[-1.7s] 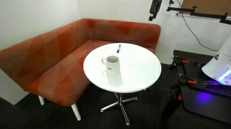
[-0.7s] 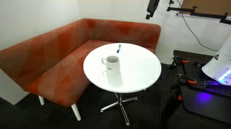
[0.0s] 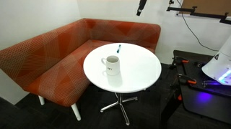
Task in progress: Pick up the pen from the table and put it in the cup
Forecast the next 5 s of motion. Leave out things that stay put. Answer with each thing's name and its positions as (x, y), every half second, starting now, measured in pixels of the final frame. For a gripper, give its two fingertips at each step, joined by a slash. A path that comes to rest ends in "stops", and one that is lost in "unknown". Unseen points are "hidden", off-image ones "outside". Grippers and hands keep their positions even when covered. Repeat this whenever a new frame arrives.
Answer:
gripper: (138, 11)/(138, 15) (131, 11)/(135, 16) (127, 17)/(133, 22) (126, 18)/(132, 23) (119, 19)/(128, 24) (117, 25)/(125, 29) (116, 32)/(125, 34) (116, 34)/(125, 37) (115, 36)/(124, 38) (115, 37)/(123, 40) (114, 40)/(123, 43)

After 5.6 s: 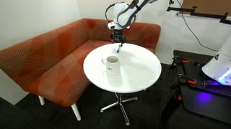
teal marker pen: (119, 49) (119, 49) (116, 48) (114, 45) (111, 42) (107, 42) (105, 41) (102, 39) (100, 38) (103, 37) (109, 38)
gripper: (114, 43)/(121, 46) (114, 45)/(121, 48) (115, 46)/(118, 48) (115, 45)/(117, 45) (114, 40)/(115, 41) (108, 40)/(110, 41) (105, 41)/(107, 42) (101, 40)/(103, 41) (101, 39)/(103, 40) (103, 39)/(106, 40) (108, 41)/(111, 42)

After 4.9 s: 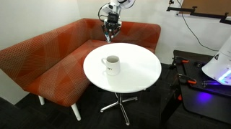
teal marker pen: (108, 38) (112, 39) (114, 41) (113, 45) (113, 48) (113, 52) (113, 57) (113, 62) (113, 63) (112, 64) (112, 65)
gripper: (107, 41)/(110, 41) (111, 43)/(114, 43) (113, 45)/(116, 45) (113, 47)/(116, 47) (111, 52)/(115, 52) (110, 54)/(113, 54) (111, 55)/(114, 55) (109, 55)/(116, 55) (105, 51)/(119, 52) (105, 40)/(120, 42) (107, 37)/(121, 38)

